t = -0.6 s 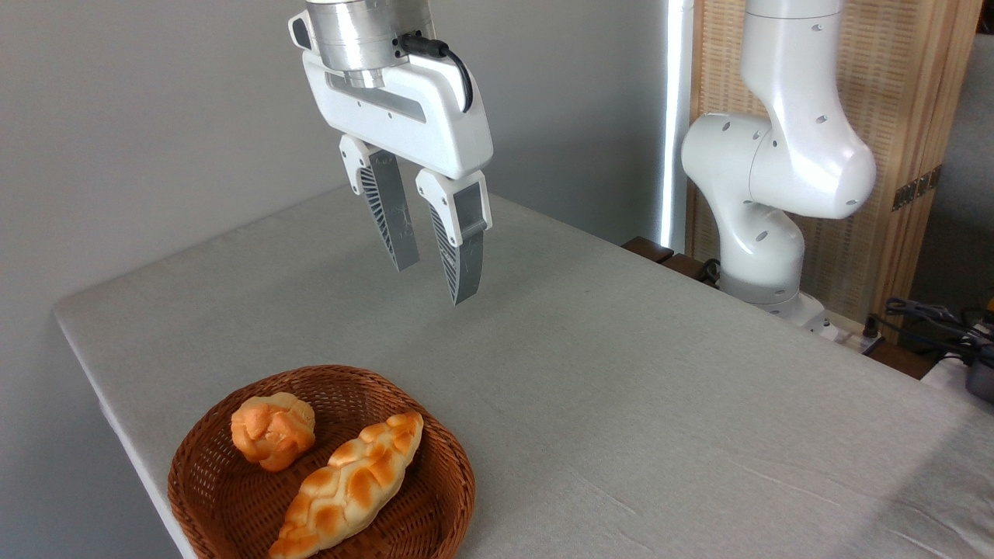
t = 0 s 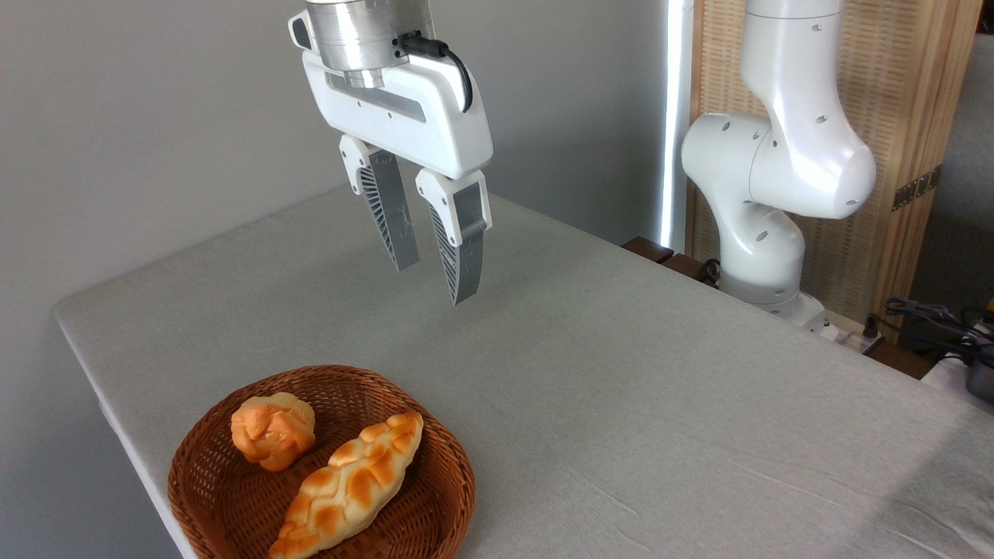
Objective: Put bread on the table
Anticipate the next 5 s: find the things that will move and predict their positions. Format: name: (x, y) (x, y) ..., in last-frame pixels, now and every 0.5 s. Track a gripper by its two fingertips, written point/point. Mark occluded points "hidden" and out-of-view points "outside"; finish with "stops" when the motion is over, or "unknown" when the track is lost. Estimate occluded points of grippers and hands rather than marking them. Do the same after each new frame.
long braided bread loaf: (348, 486) (348, 486) (348, 486) (348, 486) (348, 486) (348, 486) (348, 486) (348, 488) (351, 411) (527, 349) (567, 408)
robot gripper: (408, 267)/(464, 300) (408, 267)/(464, 300) (408, 267)/(464, 300) (372, 297)/(425, 334) (312, 347)/(358, 391) (323, 413)/(370, 457) (349, 457)/(398, 506) (357, 461)/(390, 495) (362, 377)/(401, 407) (525, 323)/(565, 345) (565, 377)/(606, 404)

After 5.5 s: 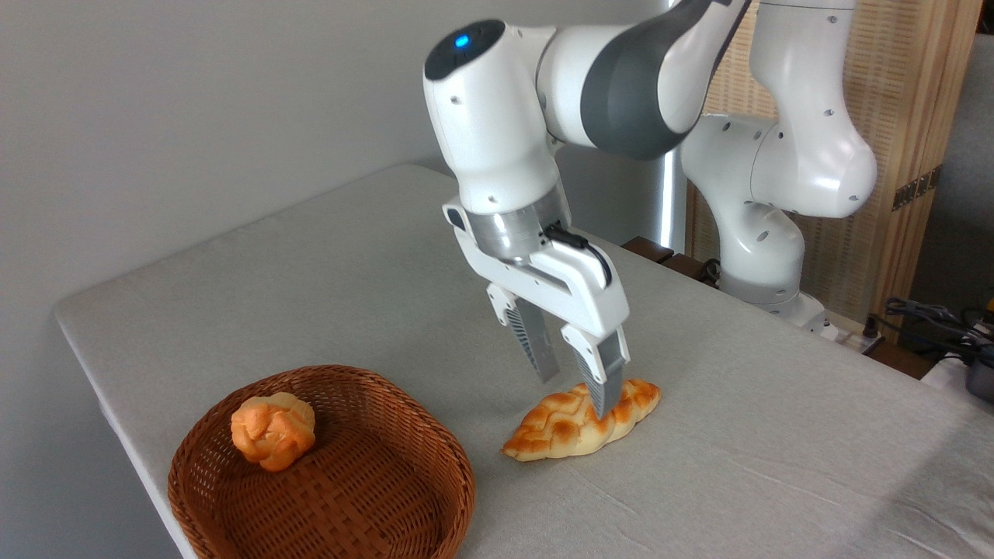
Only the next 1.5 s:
robot gripper: (551, 377)/(607, 413) (433, 303)/(486, 334) (396, 287)/(450, 320) (374, 278)/(429, 312)

